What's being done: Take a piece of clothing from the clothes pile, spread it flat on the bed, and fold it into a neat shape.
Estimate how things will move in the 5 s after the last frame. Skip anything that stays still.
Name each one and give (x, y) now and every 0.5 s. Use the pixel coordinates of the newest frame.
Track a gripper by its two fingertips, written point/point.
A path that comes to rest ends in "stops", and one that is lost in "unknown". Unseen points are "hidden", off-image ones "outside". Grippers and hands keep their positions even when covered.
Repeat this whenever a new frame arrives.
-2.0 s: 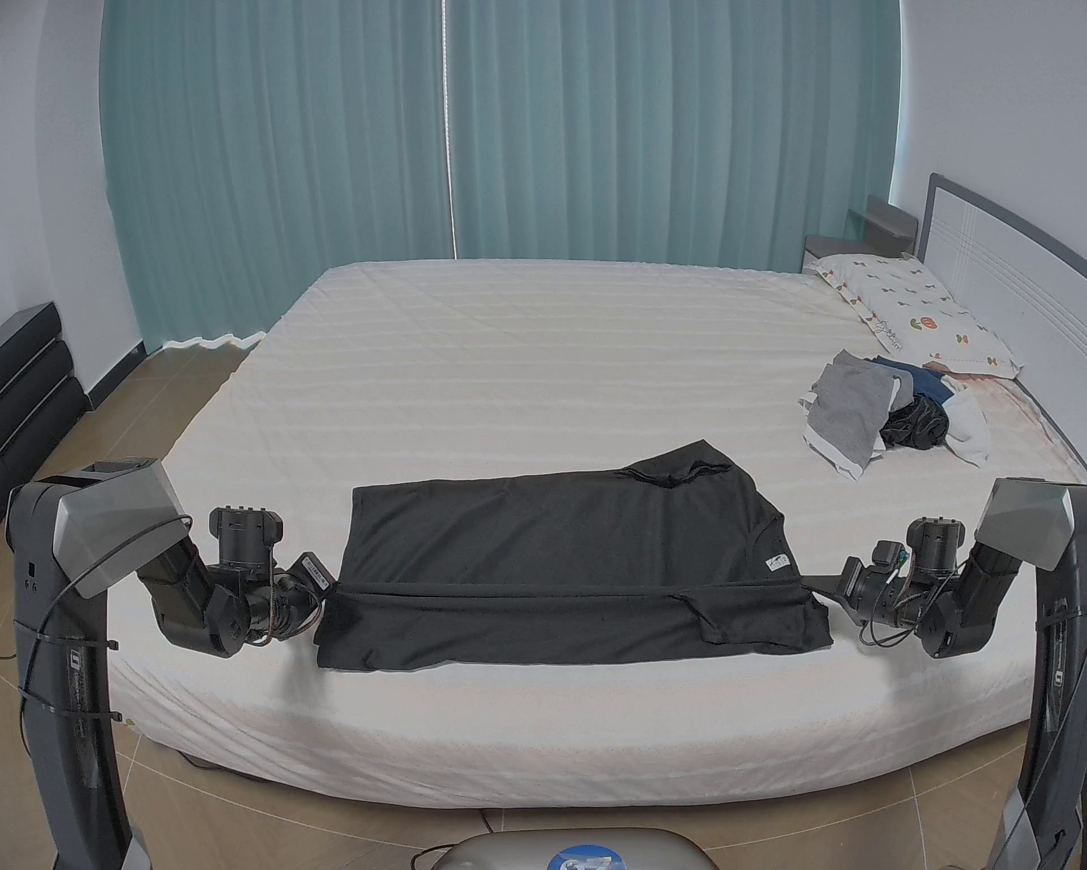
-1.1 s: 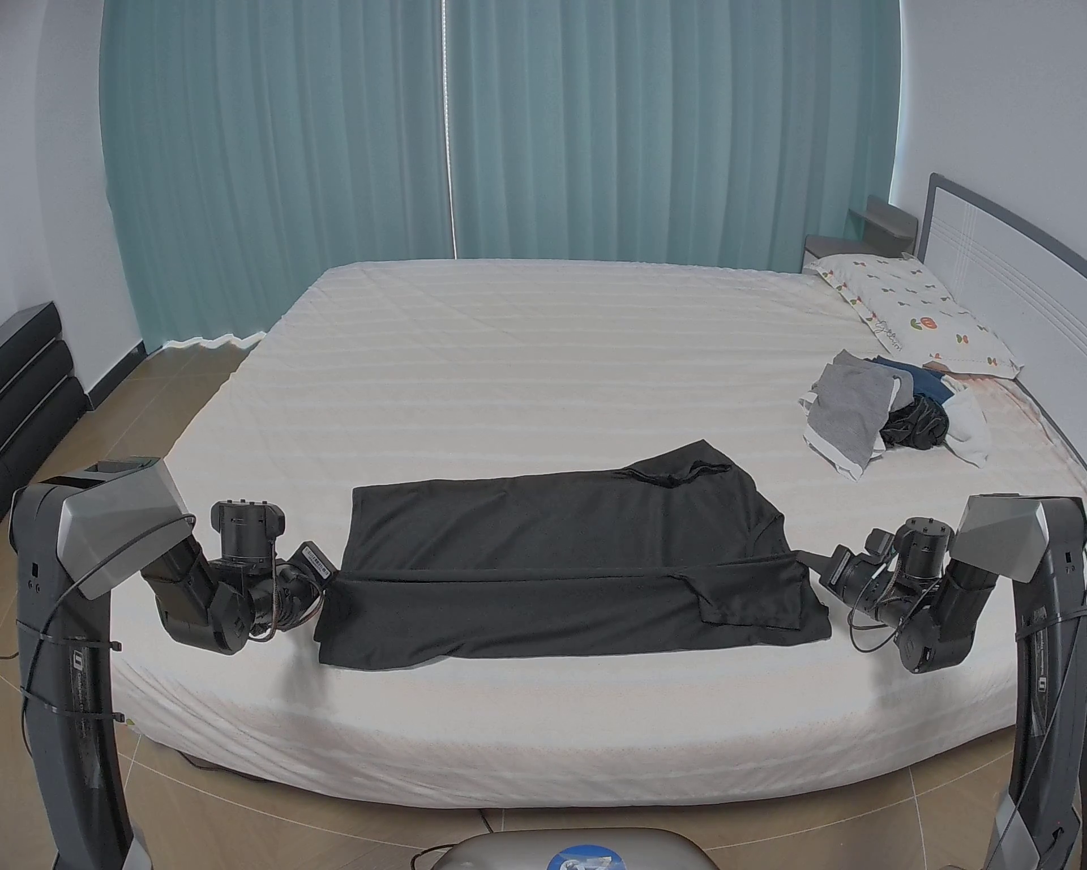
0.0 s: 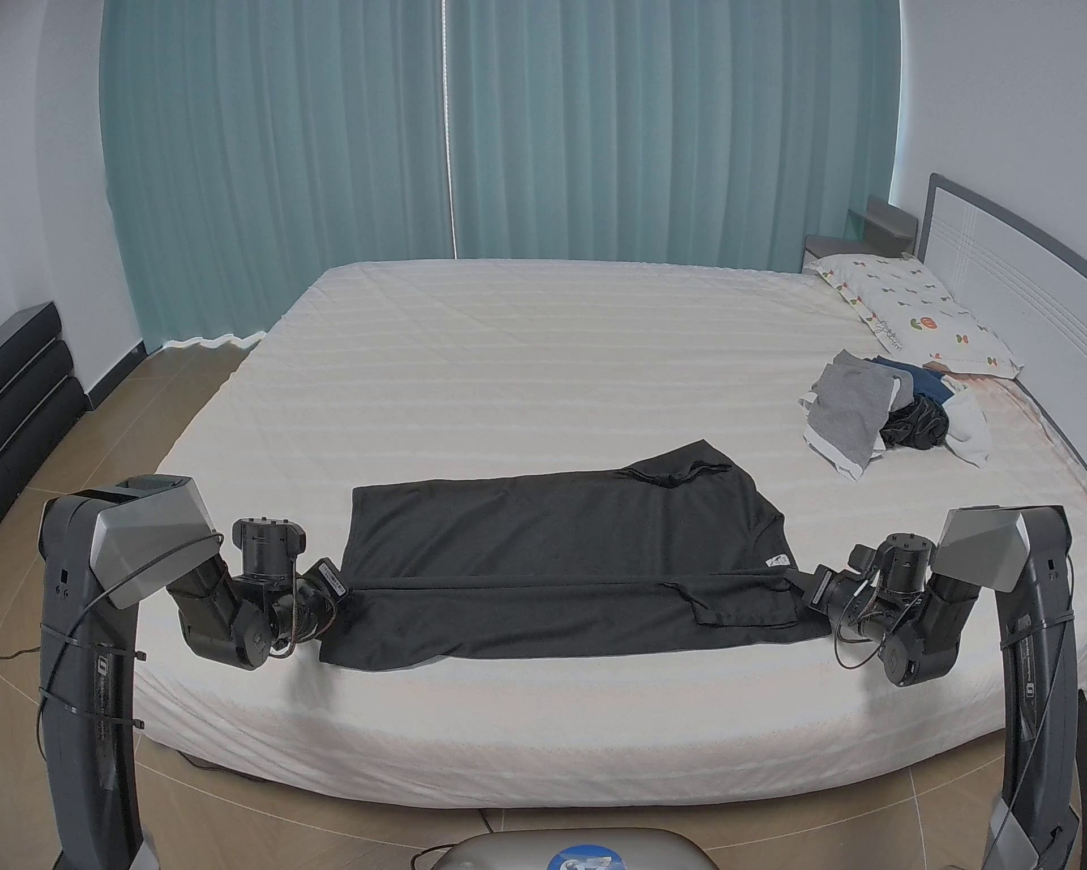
robot's left gripper: (333, 588)/(336, 585) (343, 582)/(346, 579) (345, 583)/(348, 581) (320, 597)/(365, 556) (293, 606)/(331, 556) (300, 621)/(335, 570) (305, 625)/(341, 574) (304, 628)/(341, 578) (316, 659)/(361, 618) (325, 658)/(377, 620) (353, 637)/(357, 633)
robot's right gripper: (792, 568)/(793, 569) (782, 561)/(784, 562) (779, 564)/(783, 566) (773, 544)/(810, 561) (803, 505)/(840, 530) (807, 595)/(843, 636) (804, 600)/(839, 643) (822, 617)/(824, 620) (836, 621)/(838, 623) stops

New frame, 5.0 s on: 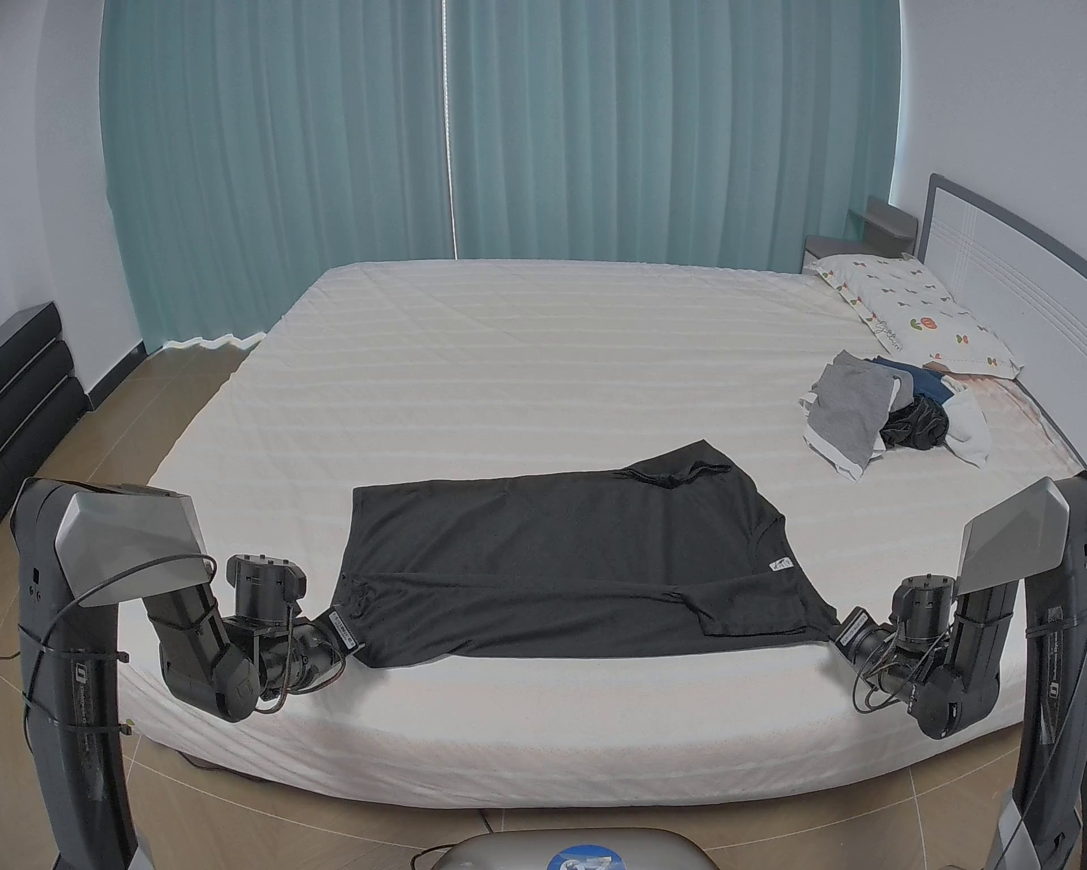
black T-shirt: (579, 562) (582, 566) (582, 577) (581, 592) (580, 601) (579, 605) (578, 609) (578, 624) (579, 641) (579, 651) (579, 651)
robot's left gripper: (353, 637)/(357, 633) (339, 632)/(342, 629) (325, 642)/(328, 640) (317, 676)/(320, 675) (312, 697)/(335, 689) (281, 685)/(343, 658) (276, 642)/(330, 603) (293, 633)/(343, 590) (310, 638)/(359, 601) (329, 652)/(380, 622) (328, 662)/(380, 634)
robot's right gripper: (837, 626)/(839, 629) (844, 629)/(846, 631) (850, 637)/(852, 639) (854, 657)/(857, 659) (846, 665)/(861, 675) (845, 620)/(887, 652) (831, 569)/(872, 600) (812, 579)/(845, 605) (804, 613)/(837, 636) stops

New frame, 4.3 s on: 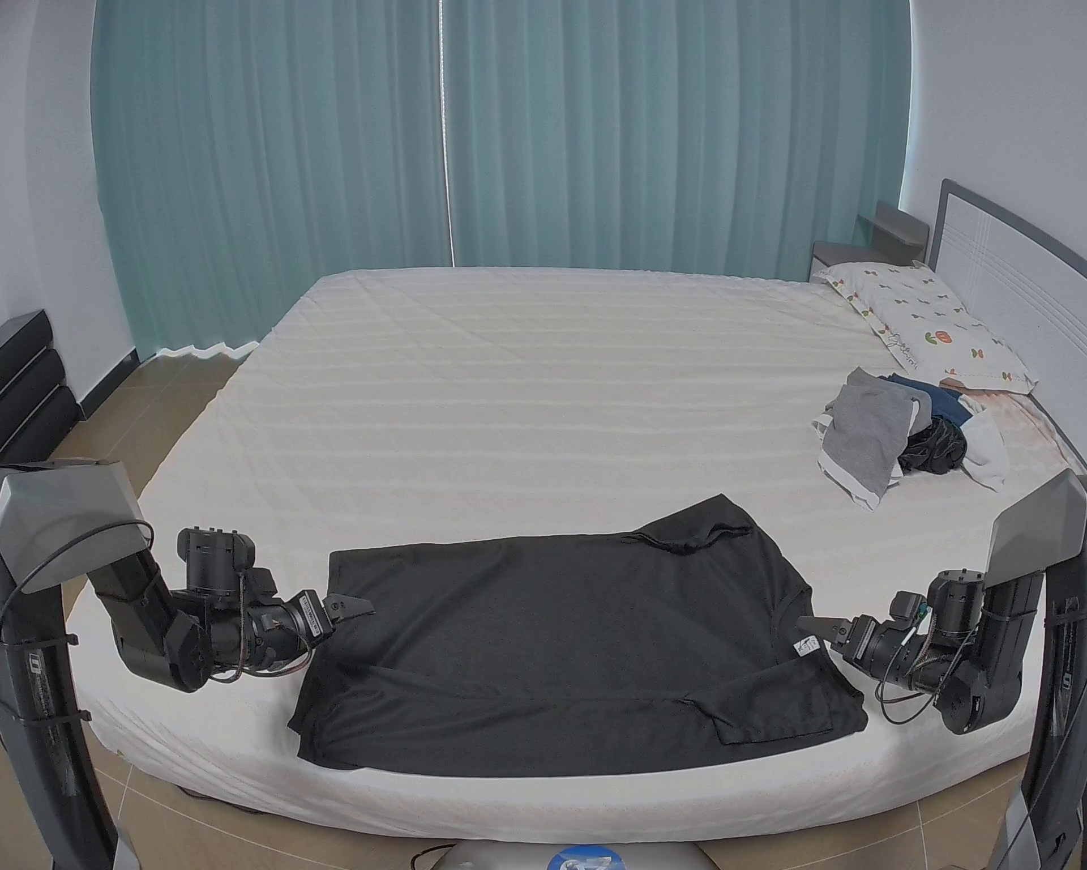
robot's left gripper: (319, 640)/(369, 607) (330, 660)/(382, 632) (327, 666)/(380, 638) (337, 655)/(340, 653) (317, 648)/(320, 646) (311, 655)/(356, 627) (323, 674)/(377, 655) (338, 675)/(358, 668) (329, 662)/(332, 660) stops
robot's right gripper: (803, 616)/(836, 640) (802, 618)/(835, 641) (803, 618)/(836, 641) (803, 615)/(836, 638) (803, 613)/(836, 636) (802, 615)/(835, 638) (802, 615)/(835, 638) (802, 616)/(835, 639) (800, 614)/(833, 636) (791, 612)/(824, 634) (776, 623)/(812, 640)

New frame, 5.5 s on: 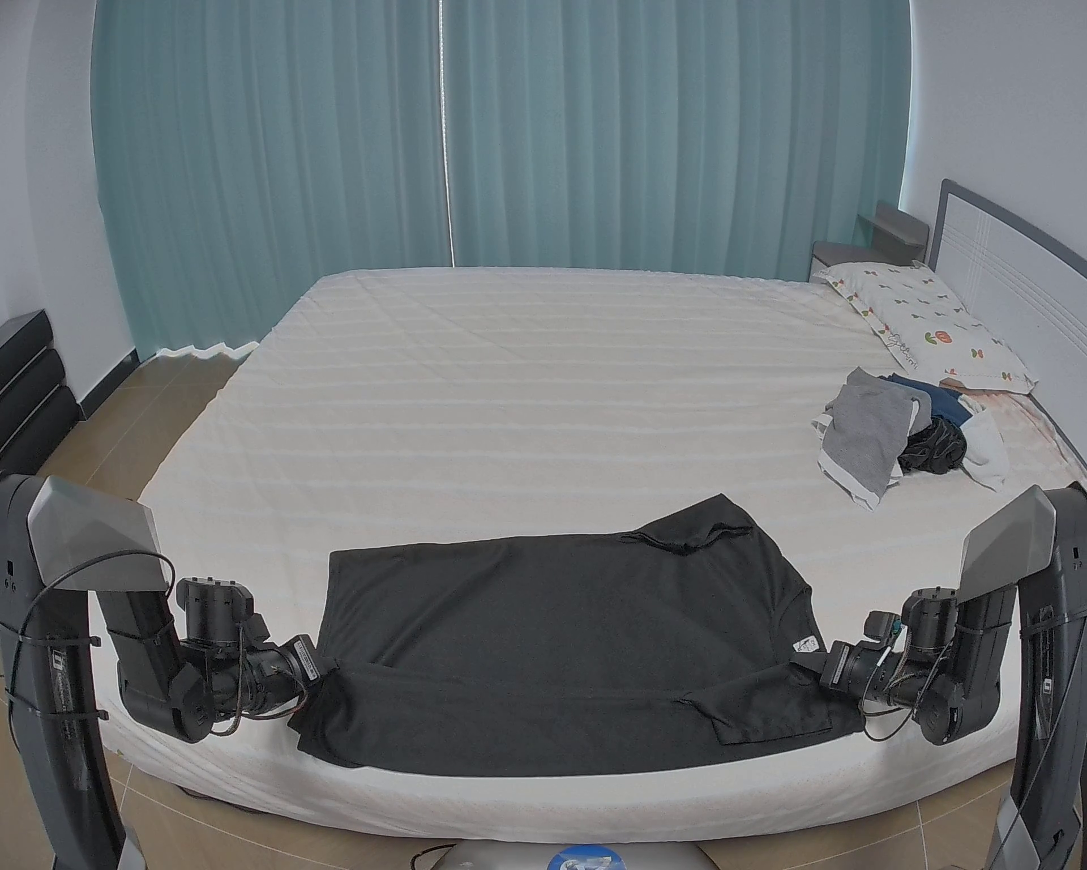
black T-shirt: (579, 651) (579, 651) (579, 650) (579, 649) (579, 652) (579, 665) stops
robot's left gripper: (329, 664)/(333, 661) (329, 664)/(333, 662) (329, 665)/(333, 663) (307, 678)/(355, 650) (294, 657)/(342, 627) (292, 651)/(340, 620) (288, 609)/(336, 575) (308, 575)/(358, 541) (326, 579)/(364, 554) (336, 561)/(339, 559) (336, 566)/(338, 564)
robot's right gripper: (796, 650)/(799, 651) (806, 636)/(807, 637) (811, 625)/(812, 626) (803, 629)/(812, 634) (803, 593)/(829, 627) (806, 584)/(832, 619) (803, 587)/(830, 621) (800, 595)/(828, 627) (801, 598)/(831, 628) (793, 550)/(827, 581) (714, 529)/(760, 561)

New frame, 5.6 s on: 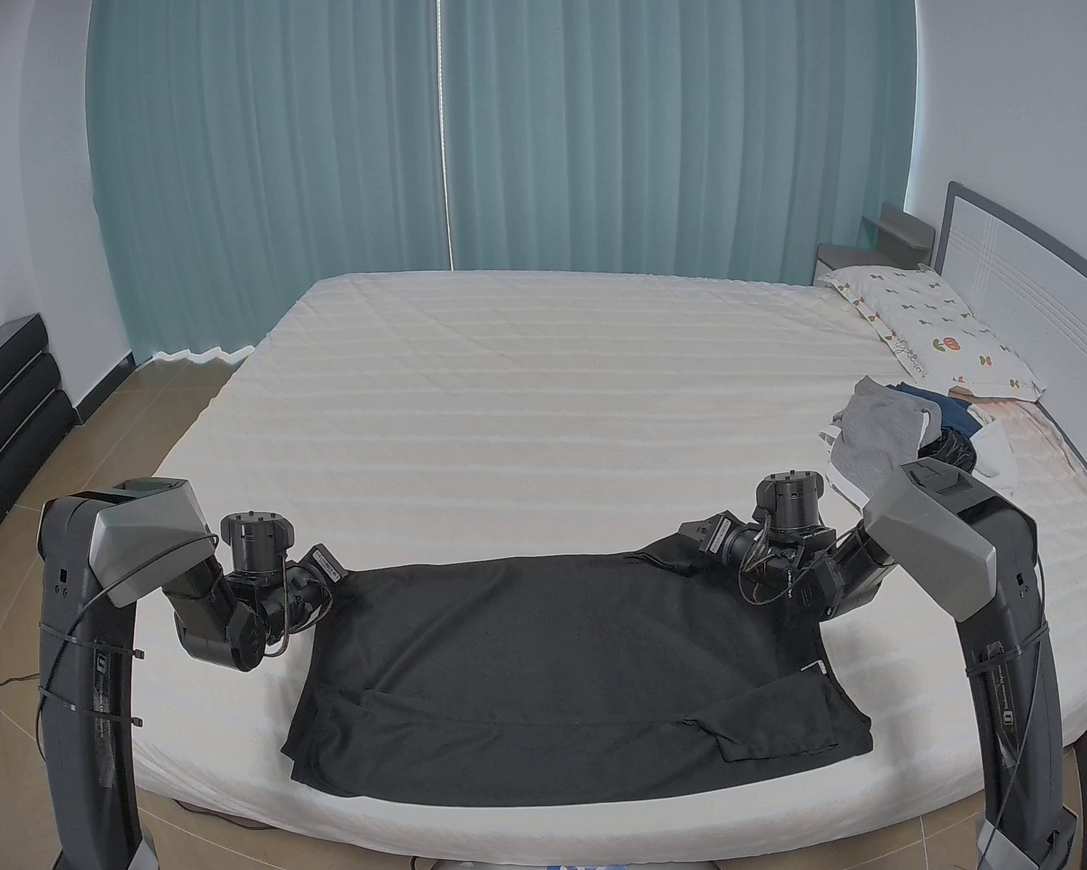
robot's left gripper: (335, 570)/(338, 568) (336, 571)/(338, 568) (336, 571)/(338, 568) (336, 571)/(339, 569) (336, 572)/(339, 569) (336, 571)/(339, 569) (336, 570)/(338, 568) (335, 570)/(337, 568) (335, 571)/(337, 568) (332, 569)/(334, 567) (312, 551)/(314, 548)
robot's right gripper: (686, 523)/(723, 546) (699, 469)/(701, 471) (672, 449)/(713, 477) (689, 465)/(735, 495) (736, 495)/(781, 521) (724, 514)/(770, 535) (758, 523)/(760, 524) (741, 520)/(769, 533) (743, 530)/(760, 538) (758, 523)/(761, 524) (769, 514)/(772, 515)

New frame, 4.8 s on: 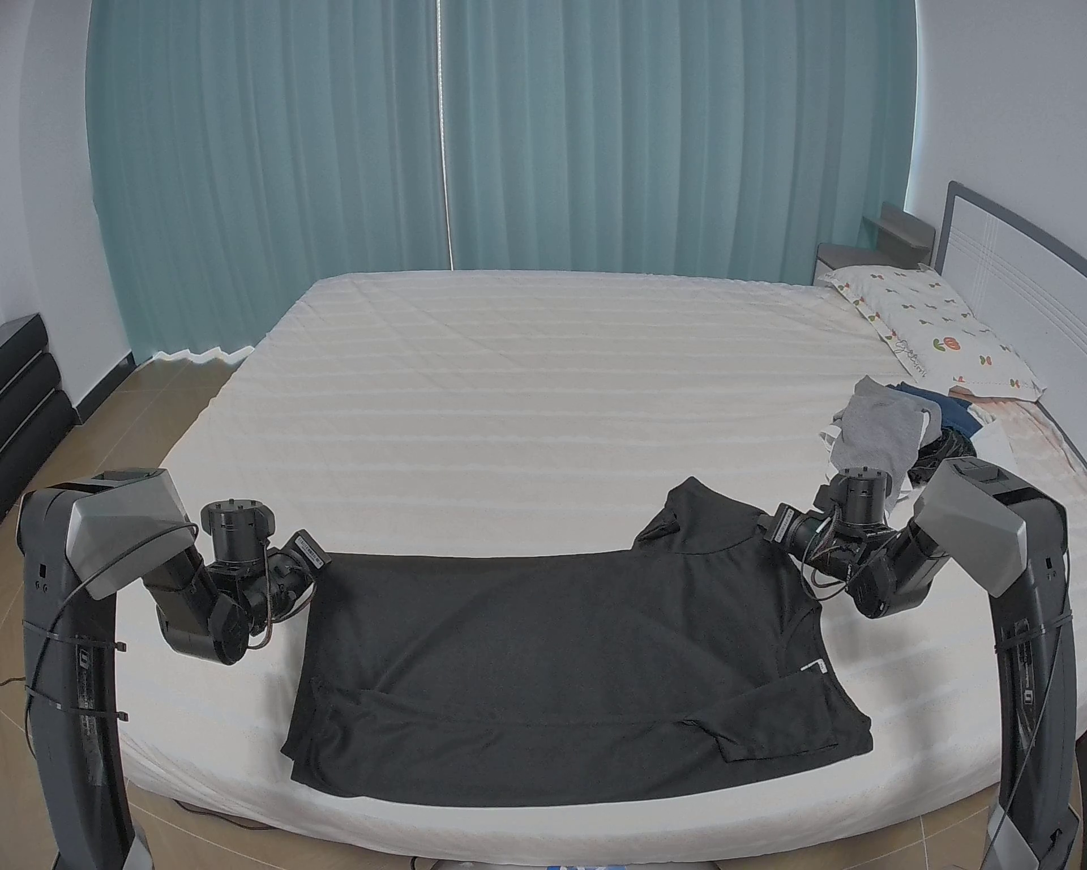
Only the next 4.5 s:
black T-shirt: (577, 664) (574, 664) (571, 658) (572, 665) (573, 673) (575, 684) (576, 698) (576, 703) stops
robot's left gripper: (319, 556)/(322, 553) (305, 548)/(307, 545) (302, 543)/(305, 540) (301, 536)/(303, 534) (295, 550)/(297, 548) (295, 570)/(297, 568) (290, 593)/(292, 592) (288, 626)/(291, 625) (290, 651)/(293, 651) (292, 666)/(295, 665)
robot's right gripper: (765, 515)/(767, 517) (777, 511)/(779, 513) (790, 505)/(792, 507) (807, 523)/(809, 525) (811, 533)/(813, 534) (809, 573)/(811, 574) (813, 602)/(815, 604) (817, 622)/(819, 623) (824, 643)/(826, 644) (822, 659)/(824, 659)

